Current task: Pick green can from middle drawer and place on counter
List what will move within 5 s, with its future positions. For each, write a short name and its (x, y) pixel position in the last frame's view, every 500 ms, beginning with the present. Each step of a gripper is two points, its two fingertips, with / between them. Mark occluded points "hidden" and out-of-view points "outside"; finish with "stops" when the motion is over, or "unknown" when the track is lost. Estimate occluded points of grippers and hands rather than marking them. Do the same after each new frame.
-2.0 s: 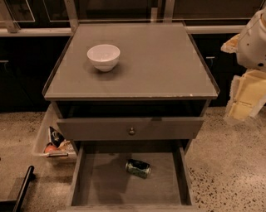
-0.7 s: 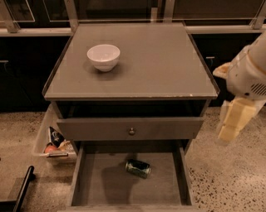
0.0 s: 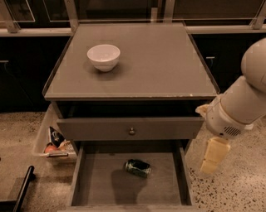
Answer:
robot gripper: (205, 172)/(196, 110) (198, 184)/(190, 121) (190, 190)/(184, 129) (183, 194)/(178, 135) (176, 197)/(172, 142) (172, 199)/(169, 147) (172, 201)/(169, 150) (165, 197)/(166, 150) (162, 194)/(162, 147) (160, 191)/(160, 146) (158, 190)/(159, 146)

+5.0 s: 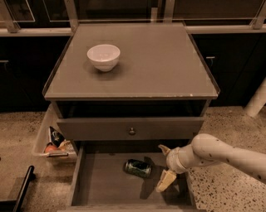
robot gripper: (158, 190)/(159, 146) (152, 189)/(155, 146) (147, 188)/(151, 147) (143, 187)/(147, 147) (138, 185)/(144, 147) (134, 184)/(142, 146) (131, 184)/(140, 147) (130, 177)/(135, 154) (130, 172)/(134, 157) (130, 170)/(134, 156) (130, 169)/(134, 155)

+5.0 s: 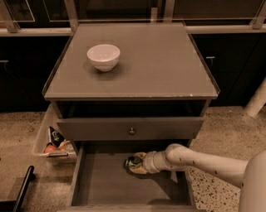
green can: (138, 165) (140, 165) (143, 161) (148, 154) (152, 148) (154, 146) (153, 151) (158, 138) (165, 113) (171, 95) (171, 87)
robot gripper: (130, 169)/(134, 155) (132, 169)/(136, 155) (135, 166)/(139, 151) (139, 160)/(142, 144) (144, 154)/(145, 137) (146, 152)/(147, 134) (146, 157)/(146, 138) (149, 146)/(149, 125) (156, 122)/(156, 99) (160, 103)/(161, 79) (161, 96)/(161, 72)

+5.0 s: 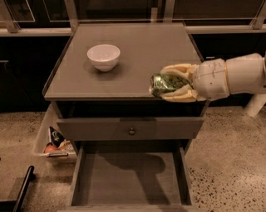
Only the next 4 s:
green can: (171, 87) (169, 65) (165, 53) (162, 55) (163, 58) (162, 63) (161, 68) stops
robot gripper: (161, 96)/(161, 72) (159, 72)/(160, 48) (155, 59)/(157, 37) (152, 61)/(154, 41) (153, 63)/(155, 45) (152, 66)/(155, 50) (151, 72)/(154, 56) (151, 72)/(154, 57) (151, 74)/(153, 58)

